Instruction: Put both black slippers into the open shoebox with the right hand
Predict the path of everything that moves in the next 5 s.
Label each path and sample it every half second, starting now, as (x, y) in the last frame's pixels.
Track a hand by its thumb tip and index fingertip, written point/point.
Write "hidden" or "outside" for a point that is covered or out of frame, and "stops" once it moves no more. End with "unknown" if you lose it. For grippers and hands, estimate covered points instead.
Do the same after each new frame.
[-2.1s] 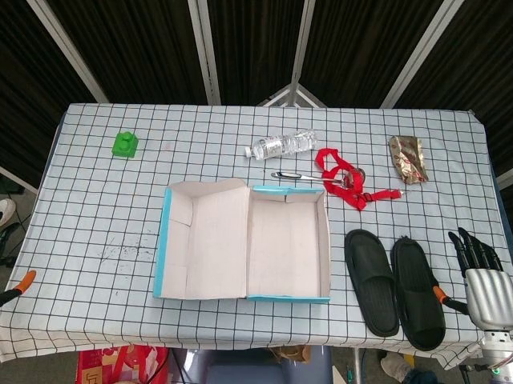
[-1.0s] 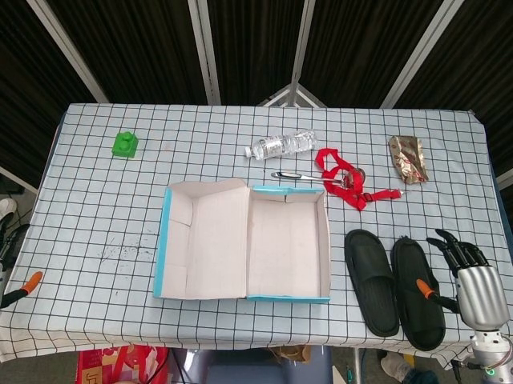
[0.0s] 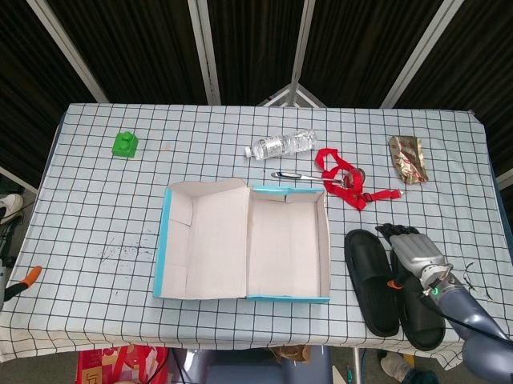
black slipper: (372, 282) (372, 282) (372, 282) (372, 282) (372, 282) (370, 284) (372, 275) (372, 264) (346, 241) (313, 226) (285, 219)
left robot hand: (40, 267)/(21, 218) (41, 267)/(20, 217) (41, 269)/(21, 218) (41, 269)/(22, 219) (42, 270)/(25, 219) (44, 270)/(26, 219) (42, 270)/(24, 219) (40, 270)/(21, 219) (38, 268)/(14, 219) (33, 264)/(3, 216) (32, 262)/(3, 213)
right robot hand: (388, 283)/(376, 228) (387, 285)/(378, 232) (390, 290)/(382, 238) (385, 288)/(378, 239) (382, 282)/(378, 242) (382, 279)/(377, 245) (384, 271)/(381, 237) (386, 261)/(384, 227) (366, 242)/(361, 201) (334, 232)/(330, 186) (302, 227)/(306, 182)

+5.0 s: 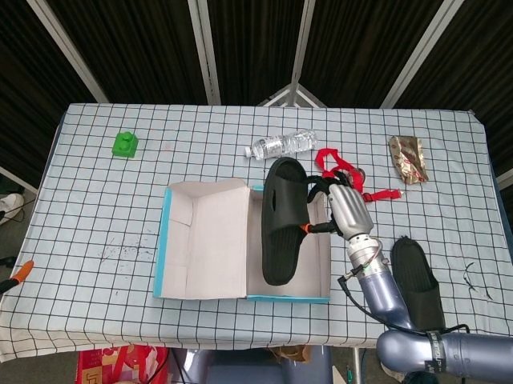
black slipper: (285, 219) (282, 227) (273, 242) (276, 244) (273, 249) (270, 254) (269, 259) (269, 263) (269, 263) (269, 263) (274, 264)
open turquoise shoebox: (244, 242) (244, 242) (244, 247) (244, 247) (243, 249) (243, 253) (243, 255) (242, 259) stops
right robot hand: (302, 227)/(306, 182) (298, 234)/(302, 192) (289, 246)/(293, 206) (291, 248)/(293, 208) (288, 253)/(290, 214) (285, 257)/(287, 219) (282, 259)/(284, 223) (280, 262)/(281, 227) (280, 263)/(280, 226) (282, 264)/(279, 220) (284, 262)/(279, 217)

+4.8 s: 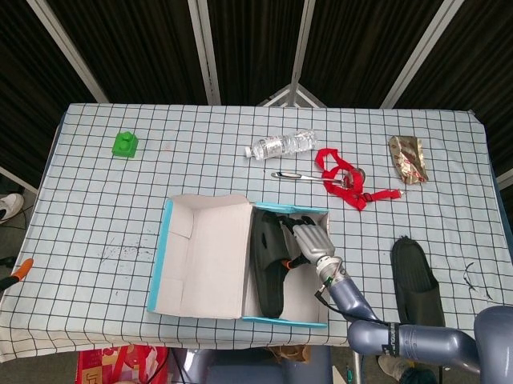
black slipper: (269, 263) (280, 265) (285, 265) stops
right robot hand: (283, 262)/(278, 218) (286, 262)/(281, 215) (290, 259)/(285, 213) (301, 245)/(298, 192) (360, 238)/(362, 181) (424, 274)/(424, 219) (441, 305)/(438, 250) (452, 327)/(451, 270) (436, 333)/(433, 278) (425, 336)/(420, 289) (420, 336)/(410, 288)

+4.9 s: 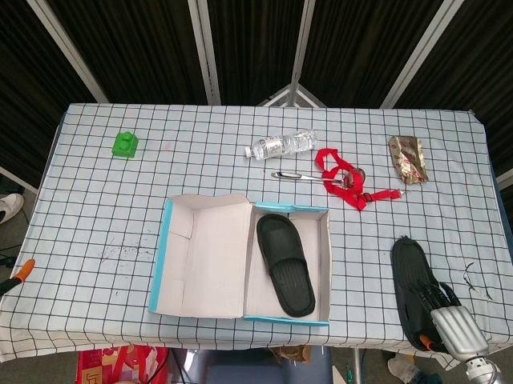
black slipper: (418, 294) (418, 294) (415, 294) (412, 293) (408, 275) (366, 250) (319, 254) (309, 263) (310, 261) (307, 261) (305, 264)
left robot hand: (34, 260)/(4, 212) (34, 261)/(6, 214) (34, 261)/(6, 214) (34, 261)/(6, 214) (33, 260)/(3, 213) (28, 260)/(0, 212) (24, 259)/(0, 212) stops
right robot hand: (421, 337)/(410, 288) (419, 333)/(408, 288) (417, 332)/(407, 289) (415, 330)/(406, 288) (411, 314)/(404, 268) (371, 289)/(367, 239) (328, 286)/(324, 233) (315, 287)/(316, 237) (312, 281)/(316, 236) (307, 280)/(313, 238) (303, 282)/(309, 241)

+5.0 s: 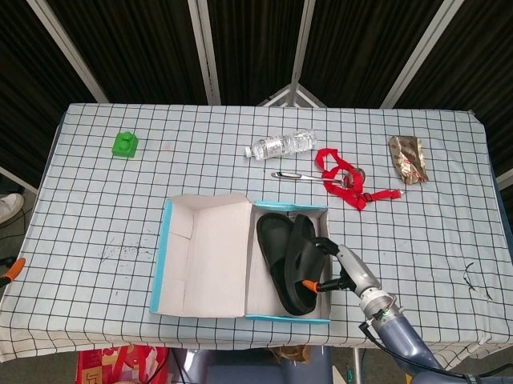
black slipper: (285, 263) (285, 263) (285, 264) (286, 265) (285, 268) (284, 272) (280, 274) stops
black slipper: (305, 264) (305, 267) (306, 268) (307, 269) (307, 272) (305, 278) (301, 278) stops
open turquoise shoebox: (244, 258) (245, 258) (245, 260) (247, 262) (246, 266) (244, 270) stops
right robot hand: (303, 282)/(309, 241) (302, 290)/(307, 247) (303, 299)/(306, 255) (304, 306)/(307, 264) (305, 312)/(306, 271) (302, 318)/(304, 277) (301, 316)/(303, 274) (305, 317)/(299, 266) (309, 317)/(299, 261) (311, 311)/(306, 252) (303, 295)/(302, 256)

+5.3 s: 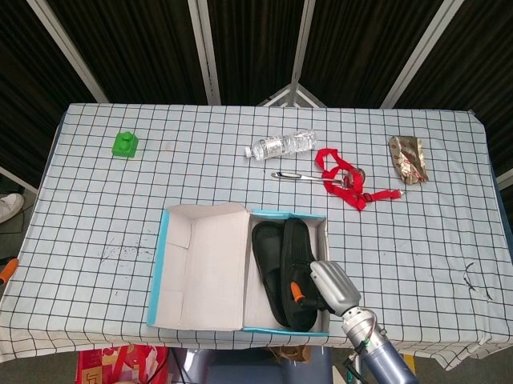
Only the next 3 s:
left robot hand: (17, 260)/(0, 212) (14, 259)/(0, 212) (15, 260)/(0, 212) (15, 260)/(0, 212) (15, 260)/(0, 212) (17, 262)/(0, 213) (30, 269)/(6, 217)
right robot hand: (293, 283)/(295, 265) (289, 285)/(290, 267) (286, 288)/(285, 272) (285, 292)/(283, 275) (285, 288)/(284, 270) (301, 276)/(301, 257) (380, 270)/(374, 240)

